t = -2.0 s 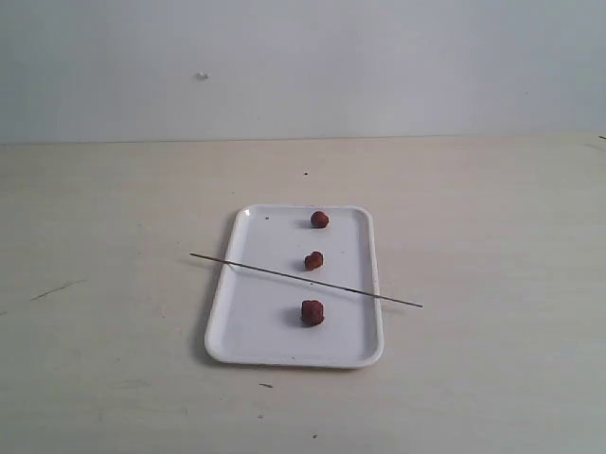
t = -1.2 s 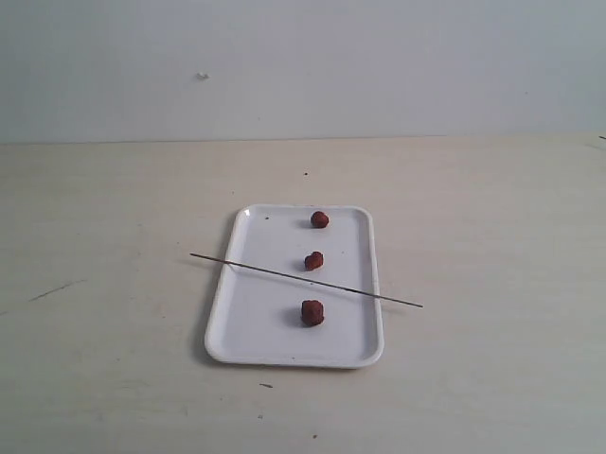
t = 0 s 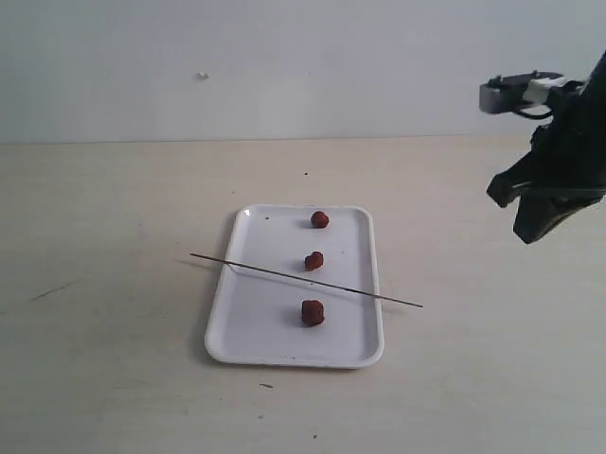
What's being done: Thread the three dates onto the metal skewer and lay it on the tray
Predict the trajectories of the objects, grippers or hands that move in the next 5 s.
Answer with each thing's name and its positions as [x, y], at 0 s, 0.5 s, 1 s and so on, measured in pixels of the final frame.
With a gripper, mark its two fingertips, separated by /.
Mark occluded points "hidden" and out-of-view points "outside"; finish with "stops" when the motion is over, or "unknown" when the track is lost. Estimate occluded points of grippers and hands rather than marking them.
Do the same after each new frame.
thin metal skewer: [306, 280] [306, 280] [306, 280] [306, 280] [306, 280] [306, 280] [306, 280] [306, 280] [307, 277] [317, 263] [353, 249]
robot's right gripper: [529, 239]/[532, 238] [443, 240]/[444, 238] [407, 253]/[411, 246] [371, 281]/[378, 259] [361, 295]/[366, 269] [356, 298]/[361, 271] [356, 302]/[361, 275] [355, 302]/[360, 275] [357, 291]/[358, 285] [357, 278]/[357, 276] [397, 264]/[398, 263]

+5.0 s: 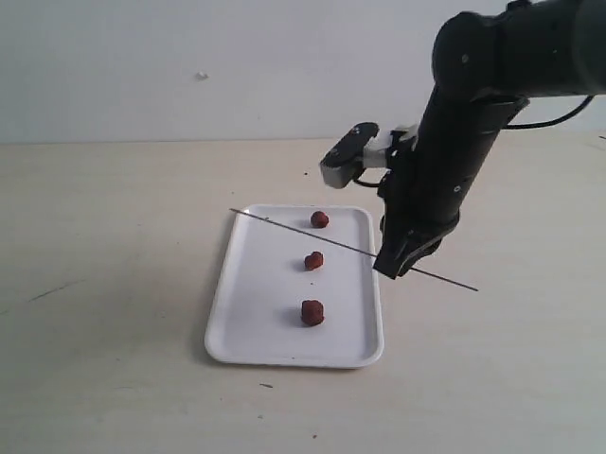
thin metal skewer: [353, 249] [444, 280] [486, 325] [490, 321] [496, 315] [501, 314] [513, 320] [524, 319] [528, 323] stops
robot's left gripper: outside outside outside outside [20, 122]/[20, 122] [238, 271]/[242, 271] [271, 273]/[275, 303] [309, 278]/[304, 310] [330, 288]/[324, 329] [311, 295]/[304, 334] [316, 285]/[317, 323]
robot's right gripper: [397, 264]/[398, 263] [486, 318]/[488, 317] [532, 392]/[534, 391] [533, 386]/[535, 385] [538, 384]/[540, 382] [539, 376]/[542, 374] [552, 390]/[555, 389] [590, 405]/[593, 403] stops

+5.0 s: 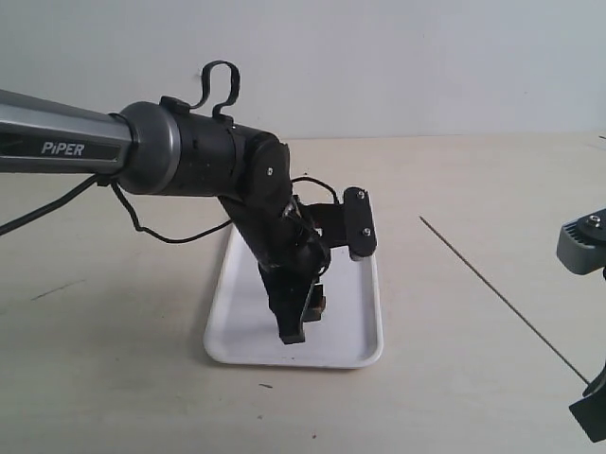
thin metal skewer: [530, 325] [530, 325] [530, 326] [531, 326] [531, 327] [531, 328] [531, 328] [531, 328] [531, 328] [532, 332] [537, 351]
robot's left gripper: [316, 285]/[317, 323] [313, 276]/[336, 306] [279, 292]/[311, 316] [298, 283]/[333, 306] [303, 287]/[343, 315] [300, 297]/[339, 325] [303, 301]/[331, 321] [303, 302]/[330, 322] [300, 300]/[326, 320] [300, 303]/[322, 319] [284, 281]/[294, 303]
robot's right gripper: [593, 407]/[596, 406] [593, 407]/[596, 406] [594, 407]/[596, 406] [595, 407]/[597, 406] [596, 409]/[598, 408] [598, 411]/[600, 409] [598, 412]/[601, 410] [598, 412]/[601, 410] [599, 412]/[601, 411] [599, 412]/[601, 411] outside

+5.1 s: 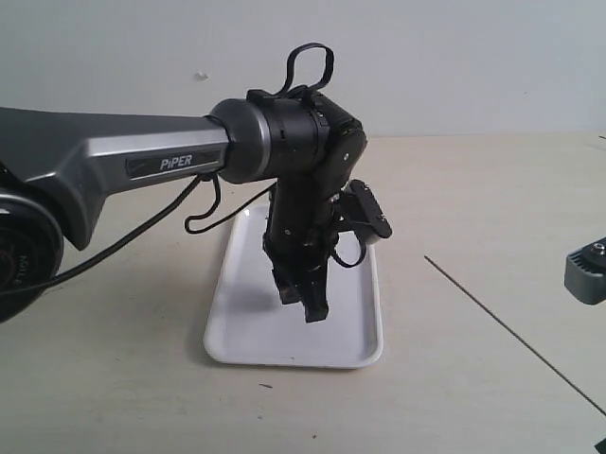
thin metal skewer: [538, 355] [505, 381] [491, 389] [476, 372] [475, 367] [476, 365] [465, 350] [468, 353] [471, 348] [470, 349] [466, 353]
robot's left gripper: [286, 280]/[292, 303] [316, 257]/[309, 281] [349, 249]/[326, 269] [355, 252]/[329, 269] [351, 249]/[325, 266] [348, 247]/[322, 263] [348, 247]/[322, 263] [349, 247]/[323, 264] [350, 247]/[323, 264] [352, 249]/[326, 265] [356, 250]/[329, 267]
robot's right gripper: outside outside outside outside/[547, 452] [553, 451]/[555, 449] outside [533, 432]/[535, 431] [540, 439]/[542, 437] [552, 435]/[553, 434] [549, 443]/[551, 441] [547, 441]/[549, 440]

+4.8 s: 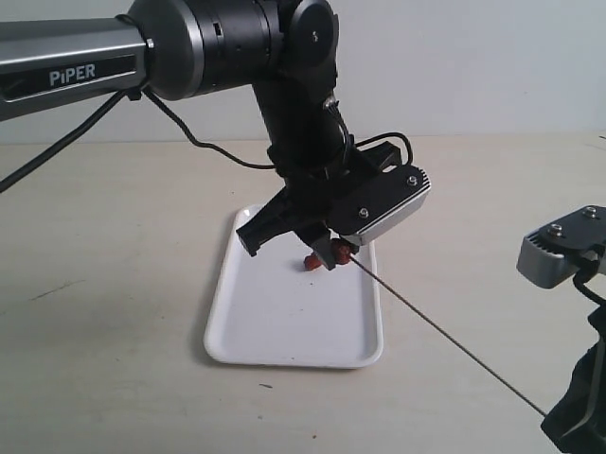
thin metal skewer: [468, 352] [463, 355] [459, 350] [454, 340] [439, 319] [425, 300] [422, 298] [432, 299] [457, 299] [481, 300] [536, 308]
dark red date: [340, 253] [339, 253] [344, 254] [348, 254] [359, 255] [372, 259] [379, 265] [395, 271] [420, 271] [444, 271] [521, 301]
robot's left gripper: [355, 250]/[329, 267] [356, 250]/[330, 267] [356, 250]/[329, 267] [365, 253]/[338, 271] [371, 251]/[344, 269] [385, 256]/[358, 275] [395, 256]/[366, 280] [416, 245]/[379, 292] [396, 202]/[374, 253] [278, 44]/[304, 87] [241, 122]/[294, 121]
robot's right gripper: [547, 441]/[549, 440] [542, 441]/[544, 440] [515, 426]/[516, 424] [497, 396]/[499, 395] [451, 340]/[453, 339] [445, 333]/[447, 332] [445, 331]/[447, 330] [445, 324]/[447, 324] [450, 319]/[452, 318] [498, 328]/[500, 328] [593, 356]/[595, 355]

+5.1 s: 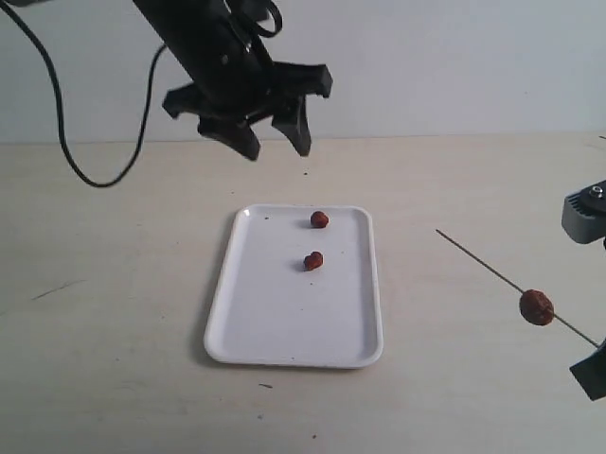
thin metal skewer: [547, 310] [561, 312] [562, 312] [562, 313] [560, 310] [559, 307] stops
dark red date: [536, 307] [551, 308] [552, 309] [552, 309] [550, 307] [549, 304] stops
robot's left gripper: [258, 156]/[310, 151] [285, 254]/[334, 243] [295, 231]/[343, 220] [298, 232]/[342, 227] [275, 228]/[319, 232] [288, 241]/[334, 240] [290, 264]/[336, 262] [291, 266]/[336, 263] [289, 268]/[334, 266] [295, 264]/[334, 261] [294, 267]/[330, 265]

